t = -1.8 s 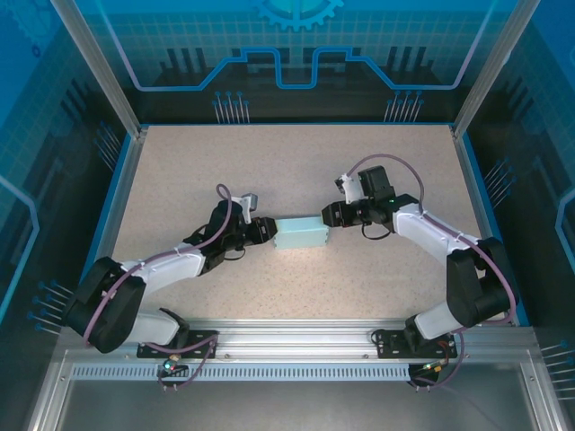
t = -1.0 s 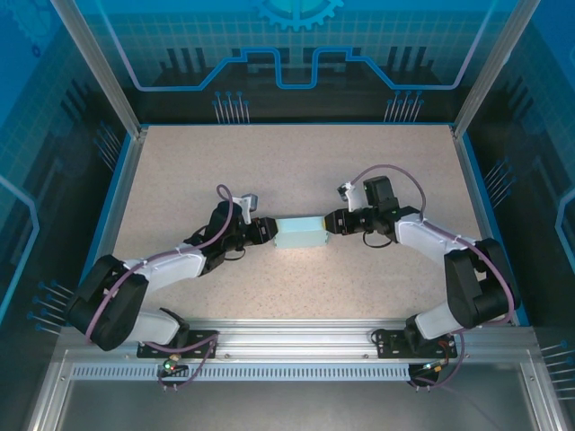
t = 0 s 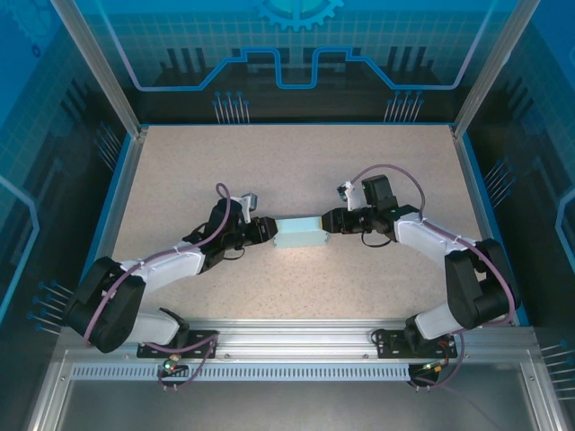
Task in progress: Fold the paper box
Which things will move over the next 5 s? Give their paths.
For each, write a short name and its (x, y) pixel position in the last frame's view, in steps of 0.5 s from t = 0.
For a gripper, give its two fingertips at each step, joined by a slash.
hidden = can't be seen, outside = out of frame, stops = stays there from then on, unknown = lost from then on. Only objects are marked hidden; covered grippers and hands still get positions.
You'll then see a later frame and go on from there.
light blue paper box: (300, 231) (300, 225) (298, 188) (300, 183) (301, 193) (302, 201) (303, 206) stops
robot's left gripper: (270, 228)/(277, 226) (272, 220)/(279, 218) (269, 184)/(277, 180) (272, 178)/(282, 174) (274, 194)/(284, 190) (277, 211)/(287, 207) (275, 216)/(288, 211) (259, 202)/(276, 201) (223, 197)/(249, 199) (197, 206)/(228, 204) (173, 202)/(204, 194)
robot's right gripper: (320, 224)/(328, 224) (320, 218)/(328, 218) (313, 182)/(322, 183) (316, 177)/(324, 178) (318, 190)/(326, 190) (321, 206)/(329, 206) (324, 213)/(334, 213) (343, 205)/(356, 202) (367, 195)/(394, 188) (378, 204)/(412, 200) (392, 202)/(426, 202)

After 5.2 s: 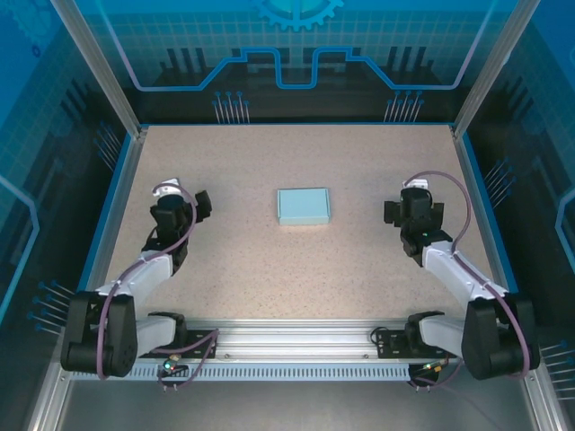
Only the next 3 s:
robot's left gripper: (168, 202)/(199, 194) (180, 201)/(210, 197) (187, 200)/(217, 199) stops
robot's right gripper: (396, 204)/(430, 206) (385, 204)/(418, 203) (377, 203)/(408, 200) (372, 204)/(402, 200) stops

